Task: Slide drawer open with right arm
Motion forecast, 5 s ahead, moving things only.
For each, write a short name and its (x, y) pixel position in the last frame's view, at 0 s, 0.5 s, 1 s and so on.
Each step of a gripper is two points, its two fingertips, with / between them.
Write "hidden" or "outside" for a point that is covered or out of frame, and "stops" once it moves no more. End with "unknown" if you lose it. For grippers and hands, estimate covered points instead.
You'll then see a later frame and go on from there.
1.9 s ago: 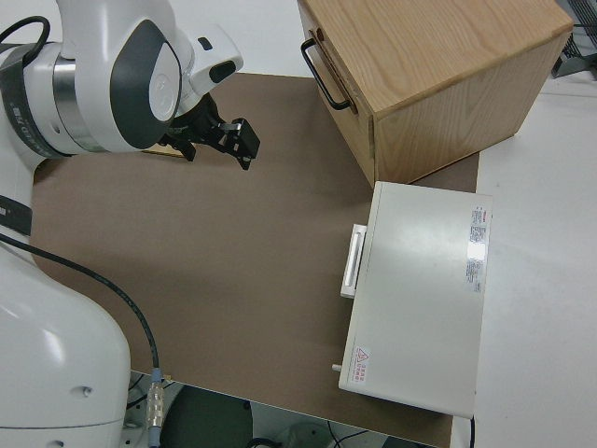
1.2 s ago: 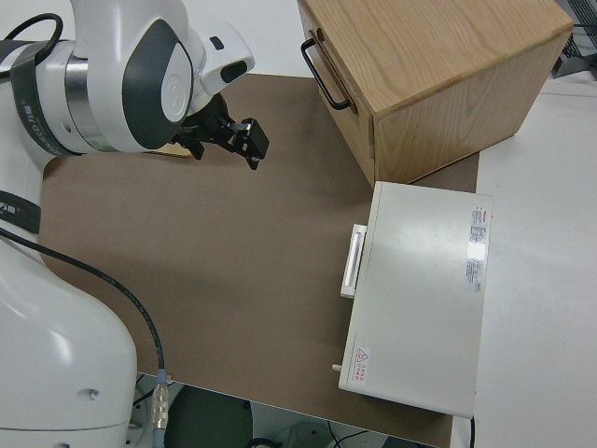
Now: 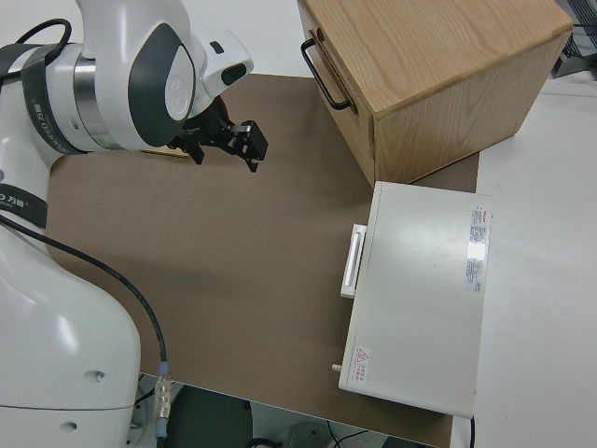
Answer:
robot's right gripper: (255, 168)/(204, 161) (261, 170)/(210, 165) (267, 169)/(216, 168) (274, 165)/(224, 166) (286, 160)/(237, 167) (281, 145)/(241, 168) (272, 123)/(248, 159) (271, 106)/(260, 145) (277, 104)/(277, 139) (297, 86)/(300, 121) (318, 76)/(320, 109)

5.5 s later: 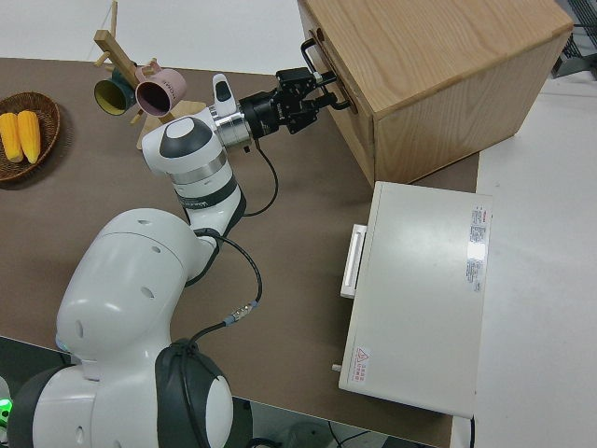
wooden drawer with black handle: (397, 51) (383, 58) (369, 65) (349, 74) (322, 87) (295, 99) (280, 106) (275, 109) stops
small green tissue pack: hidden hidden (346, 94) (331, 102) (303, 115) (276, 129) (262, 136) (257, 138) stops
robot's right gripper: (336, 73)/(337, 95) (336, 81)/(336, 87) (315, 91)/(315, 97) (284, 107)/(284, 113) (256, 123)/(257, 128) (226, 140)/(228, 146) (207, 149)/(209, 155) (206, 149)/(207, 158) (197, 138)/(204, 165) (186, 145)/(192, 172) (175, 151)/(177, 181)

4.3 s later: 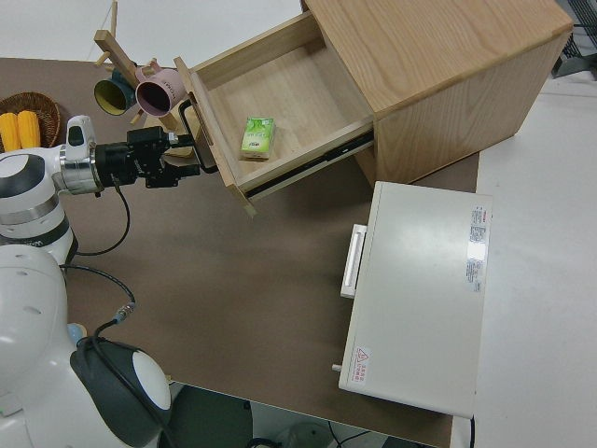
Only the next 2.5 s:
robot's right gripper: (194, 141)/(200, 169) (179, 147)/(186, 175) (174, 153)/(165, 181) (192, 160)/(159, 175) (217, 163)/(172, 164) (254, 163)/(205, 159)

